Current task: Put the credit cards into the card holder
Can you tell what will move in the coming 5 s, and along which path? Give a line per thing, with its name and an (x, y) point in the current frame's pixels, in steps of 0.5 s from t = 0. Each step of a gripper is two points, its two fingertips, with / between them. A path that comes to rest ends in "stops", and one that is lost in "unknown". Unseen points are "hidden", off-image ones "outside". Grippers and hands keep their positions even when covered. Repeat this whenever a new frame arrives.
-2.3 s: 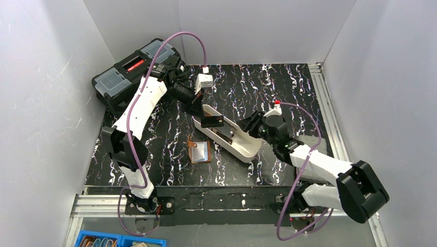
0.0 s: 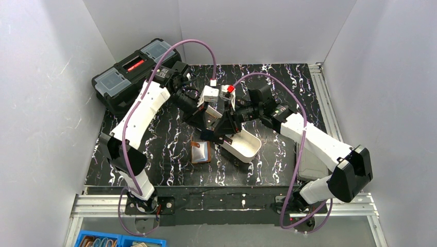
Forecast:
brown leather card holder: (199, 151) (200, 150) (200, 149) (200, 148) (201, 147) (201, 146) (201, 145) (202, 144) stops
robot's left gripper: (207, 129)/(207, 129) (206, 128)/(206, 128) (207, 127)/(207, 127) (217, 118)/(217, 118) (211, 101)/(213, 108) (205, 114)/(208, 120) (205, 118)/(208, 124) (206, 119)/(208, 125) (207, 117)/(210, 123) (207, 114)/(209, 120) (212, 115)/(212, 118)
robot's right gripper: (213, 134)/(213, 132) (210, 135)/(210, 134) (207, 136)/(207, 136) (218, 125)/(218, 125) (225, 120)/(225, 120) (227, 120)/(227, 120) (228, 121)/(229, 121) (230, 123)/(230, 123) (226, 123)/(226, 123) (228, 116)/(228, 116) (224, 114)/(224, 114)

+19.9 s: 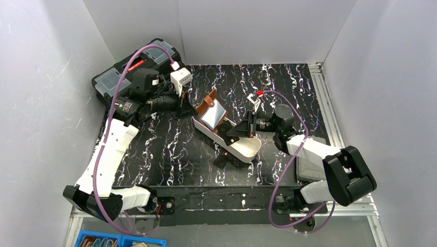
brown leather card holder: (212, 111) (212, 113) (211, 114) (210, 136) (208, 152) (206, 158) (205, 157) (204, 158) (203, 162) stops
robot's left gripper: (198, 111)/(198, 111) (198, 111)/(198, 111) (199, 113)/(199, 113) (200, 138)/(200, 138) (198, 154)/(198, 154) (194, 153)/(194, 153) (192, 154)/(192, 154) (192, 155)/(192, 155) (186, 156)/(197, 155) (193, 141)/(201, 146) (215, 157)/(215, 165)
robot's right gripper: (227, 134)/(227, 134) (224, 131)/(224, 131) (222, 125)/(222, 125) (217, 138)/(217, 138) (219, 146)/(219, 146) (227, 155)/(227, 155) (226, 163)/(226, 163) (220, 167)/(220, 167) (222, 162)/(222, 162) stops

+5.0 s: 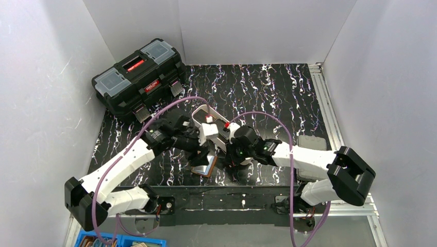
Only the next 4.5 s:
brown leather card holder: (203, 164) (203, 164) (203, 164) (200, 158) (196, 152) (193, 148) stops
white oblong tray: (223, 134) (223, 134) (223, 134) (222, 134) (222, 134) (223, 135) (224, 136) (226, 135) (229, 131) (234, 124)
robot's left gripper: (207, 151)/(209, 162) (210, 165)/(210, 169) (197, 160)/(197, 160) (184, 162)/(184, 162) (186, 151)/(186, 151) (189, 148)/(189, 148) (189, 148)/(189, 148) (185, 153)/(185, 153) (182, 161)/(182, 161) (179, 149)/(180, 155)
robot's right gripper: (224, 161)/(224, 161) (229, 162)/(229, 162) (228, 161)/(228, 161) (225, 161)/(225, 161) (218, 157)/(218, 157) (211, 152)/(211, 152) (203, 143)/(203, 143) (207, 139)/(207, 139) (217, 138)/(217, 138) (224, 135)/(224, 135)

